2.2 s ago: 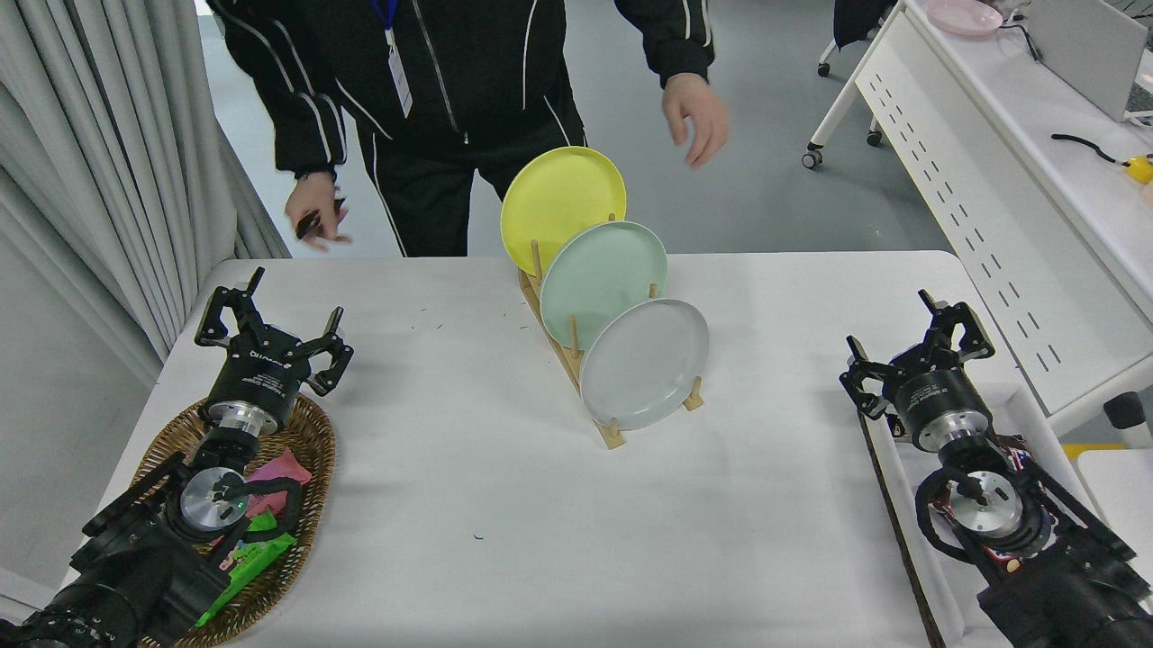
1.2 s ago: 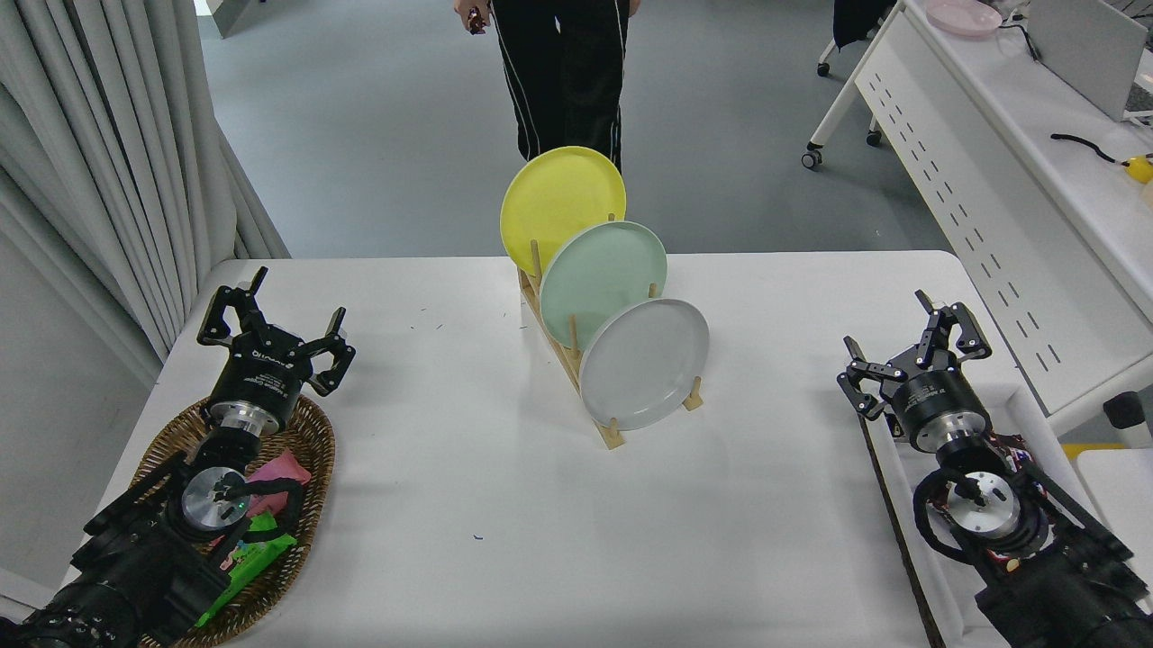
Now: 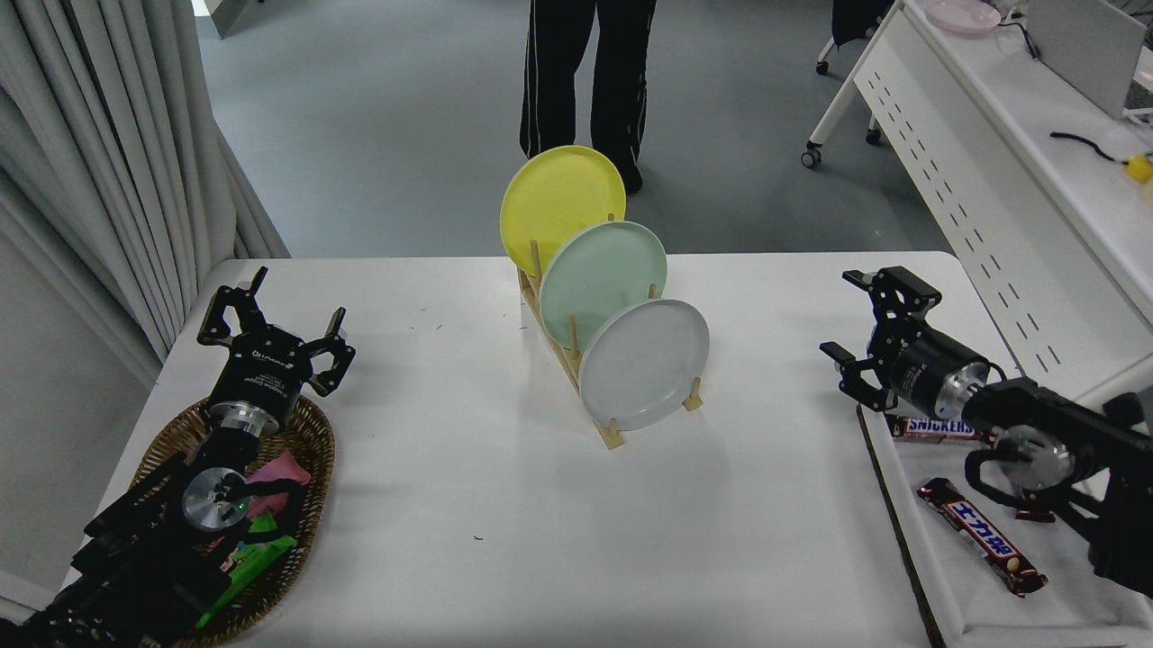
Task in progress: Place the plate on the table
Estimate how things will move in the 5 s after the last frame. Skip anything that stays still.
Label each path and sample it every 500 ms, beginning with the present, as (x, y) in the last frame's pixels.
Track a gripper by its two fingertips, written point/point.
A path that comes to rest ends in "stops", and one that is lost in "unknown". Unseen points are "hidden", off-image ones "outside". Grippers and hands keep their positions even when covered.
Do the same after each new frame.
right gripper: (822, 346)/(843, 274) (805, 385)/(804, 304) (759, 369)/(750, 284) (710, 343)/(703, 260) (675, 332)/(670, 253) (653, 326)/(650, 259) (637, 314)/(635, 270) (636, 306)/(634, 275) (636, 305)/(635, 282) (637, 306)/(637, 293) (643, 292)/(643, 283)

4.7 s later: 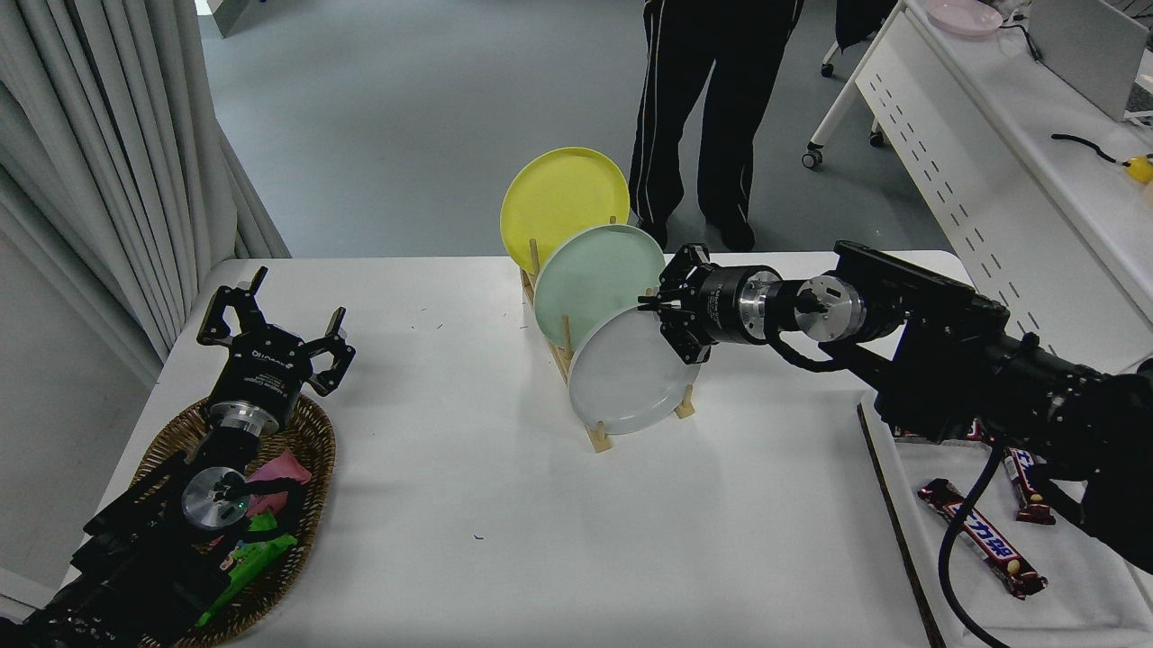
gray plate: (634, 369) (644, 345) (638, 293) (622, 295) (647, 414) (624, 457) (601, 498) (564, 540) (566, 553) (575, 554) (583, 554)
right gripper: (638, 308)/(638, 299) (647, 280)/(647, 271) (647, 221)/(648, 211) (640, 214)/(644, 203) (674, 342)/(681, 331) (674, 402)/(670, 393) (657, 451)/(651, 442) (622, 495)/(614, 486) (623, 511)/(616, 502) (631, 512)/(624, 503) (638, 513)/(631, 504)

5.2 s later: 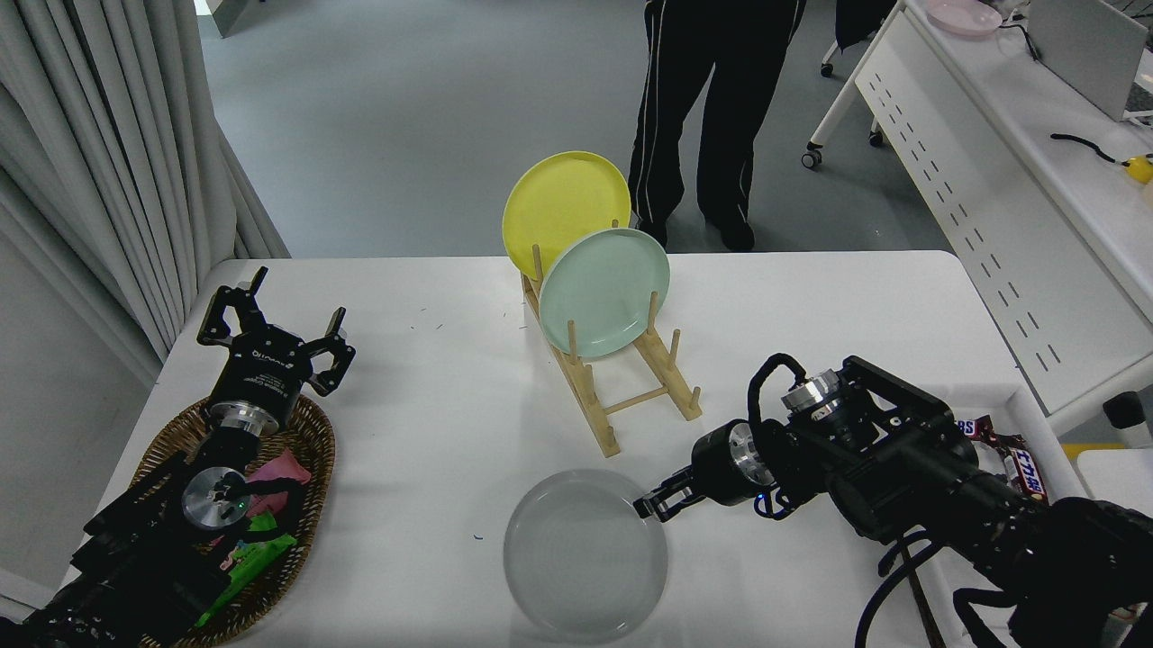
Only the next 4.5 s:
right gripper: (641, 513)/(634, 504) (643, 513)/(636, 504) (640, 511)/(633, 502) (636, 512)/(629, 504) (632, 511)/(624, 504) (636, 491)/(638, 469) (625, 469)/(656, 406) (646, 398)/(677, 323) (730, 277)/(776, 202) (801, 259)/(871, 194)

